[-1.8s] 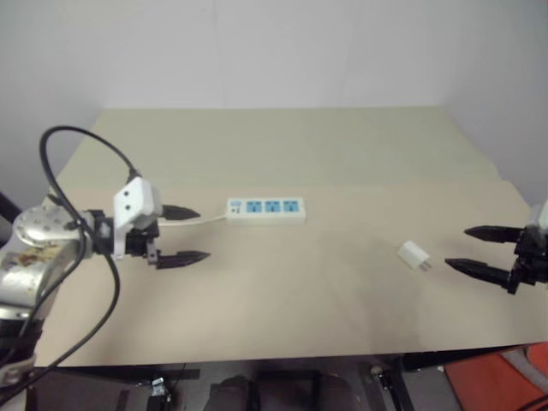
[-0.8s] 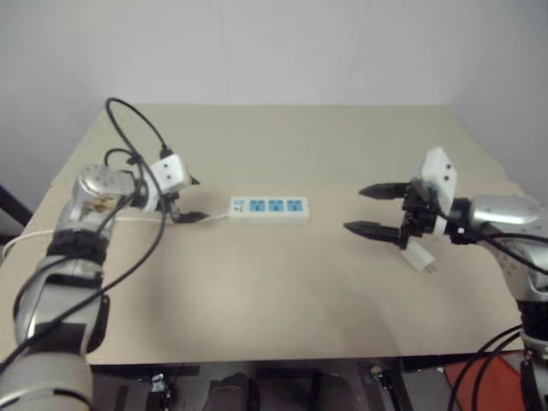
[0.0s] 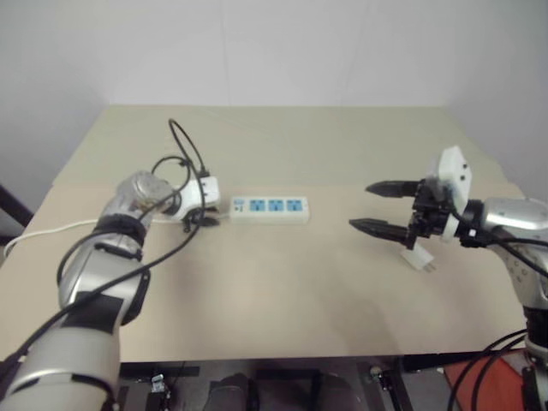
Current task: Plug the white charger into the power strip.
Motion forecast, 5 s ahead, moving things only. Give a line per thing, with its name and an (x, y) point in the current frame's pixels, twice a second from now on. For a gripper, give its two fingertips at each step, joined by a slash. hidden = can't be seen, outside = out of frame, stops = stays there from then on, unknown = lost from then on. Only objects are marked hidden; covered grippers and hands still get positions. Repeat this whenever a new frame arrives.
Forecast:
white power strip with blue sockets: (269, 210) (266, 210) (286, 236) (301, 257) (300, 258) (301, 258) (301, 258) (300, 257) (300, 260) (302, 268) (306, 269)
left gripper: (218, 209)/(220, 223) (214, 218)/(216, 222) (229, 243)/(231, 248) (240, 259)/(241, 269) (247, 223)/(250, 257) (267, 233)/(268, 269) (276, 239)/(277, 273) (275, 242)/(278, 277) (273, 244)/(276, 275) (275, 251)/(277, 283) (279, 252)/(282, 284)
right gripper: (365, 190)/(348, 222) (365, 190)/(348, 223) (371, 193)/(354, 225) (378, 195)/(360, 226) (386, 194)/(368, 225) (391, 194)/(371, 224) (400, 189)/(378, 219) (406, 180)/(384, 211) (405, 176)/(383, 205) (424, 185)/(402, 210) (417, 222)/(407, 233)

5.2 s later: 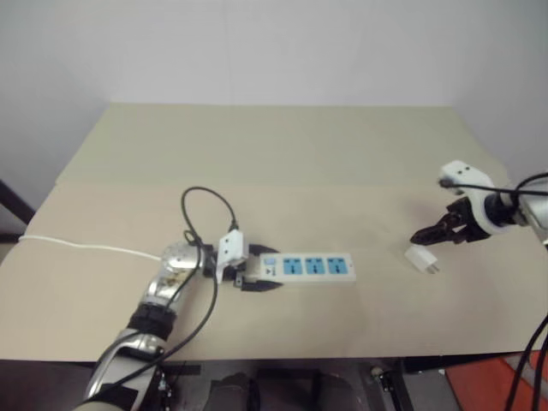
white power strip with blue sockets: (307, 269) (307, 269) (304, 268) (303, 268) (303, 268) (304, 267) (302, 267) (300, 268) (298, 268) stops
white charger: (420, 259) (420, 258) (418, 257) (415, 255) (400, 247) (320, 215) (286, 241) (274, 246) (279, 245) (277, 246) (274, 249)
left gripper: (281, 253)/(283, 284) (280, 253)/(283, 284) (276, 253)/(281, 285) (275, 253)/(280, 284) (274, 252)/(279, 284) (276, 250)/(280, 282) (275, 250)/(279, 283) (272, 252)/(277, 283) stops
right gripper: (415, 234)/(409, 241) (408, 243)/(403, 253) (402, 249)/(398, 258) (402, 249)/(397, 257) (387, 240)/(383, 249) (309, 204)/(306, 213) (278, 232)/(274, 243) (266, 237)/(263, 249) (270, 235)/(268, 248) (268, 236)/(265, 249) (266, 239)/(263, 252)

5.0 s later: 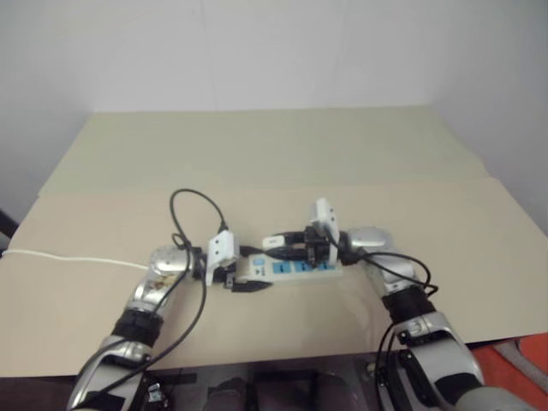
white charger: (274, 249) (285, 255) (293, 256) (286, 259) (284, 259) (283, 259) (283, 259) (282, 259) (285, 259) stops
left gripper: (268, 253)/(273, 284) (274, 255)/(279, 288) (277, 256)/(282, 289) (271, 257)/(277, 289) (269, 258)/(274, 289) (268, 258)/(273, 289) (267, 258)/(272, 289) (261, 256)/(265, 289) (246, 252)/(247, 288) (222, 243)/(224, 281) (204, 233)/(207, 271)
right gripper: (266, 239)/(263, 252) (277, 245)/(274, 260) (285, 245)/(282, 261) (278, 248)/(275, 264) (275, 248)/(272, 264) (276, 248)/(272, 264) (278, 246)/(275, 268) (284, 242)/(280, 273) (309, 242)/(307, 274) (378, 237)/(373, 268) (426, 226)/(415, 256)

